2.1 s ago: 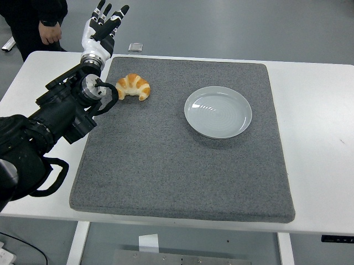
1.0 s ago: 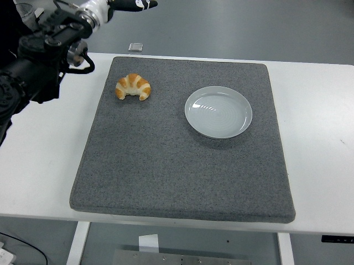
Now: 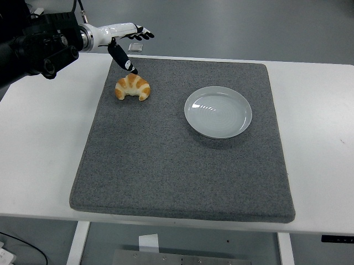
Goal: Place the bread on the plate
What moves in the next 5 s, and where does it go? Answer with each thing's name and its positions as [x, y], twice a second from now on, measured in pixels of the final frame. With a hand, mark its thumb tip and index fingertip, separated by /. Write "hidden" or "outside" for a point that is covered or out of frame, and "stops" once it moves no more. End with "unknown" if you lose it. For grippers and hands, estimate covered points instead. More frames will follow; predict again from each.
croissant: [133, 87] [133, 87] [133, 87] [133, 87] [133, 87] [133, 87] [133, 87] [134, 83] [138, 65] [147, 16] [177, 7]
black and white robot hand: [137, 73]/[153, 36] [128, 90]/[150, 58] [121, 90]/[143, 60] [122, 93]/[145, 64] [128, 98]/[151, 70] [134, 100]/[154, 77] [138, 97]/[152, 82] [140, 90]/[152, 79] [144, 73]/[155, 61] [155, 25]/[167, 11] [184, 16]/[199, 3]

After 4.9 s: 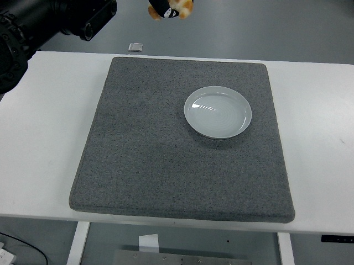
croissant: [170, 5] [198, 17] [215, 43] [210, 70] [205, 89] [200, 108] [198, 111] [195, 109] [195, 109] [198, 111] [200, 109]
black and white robot hand: [178, 14]/[192, 1] [204, 27]/[220, 14] [220, 54]/[237, 43] [215, 80]/[232, 71] [209, 97]/[226, 89] [204, 116]/[220, 108] [200, 120]/[217, 113] [199, 117]/[215, 110] [197, 118]/[215, 110] [197, 121]/[223, 105] [194, 123]/[230, 96]

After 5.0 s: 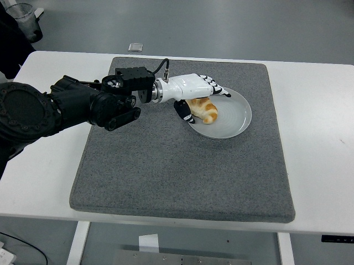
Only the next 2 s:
black and white robot hand: [194, 123]/[230, 96] [219, 92]/[253, 54] [231, 1]/[227, 0] [148, 0]/[130, 0] [121, 6]/[96, 5]

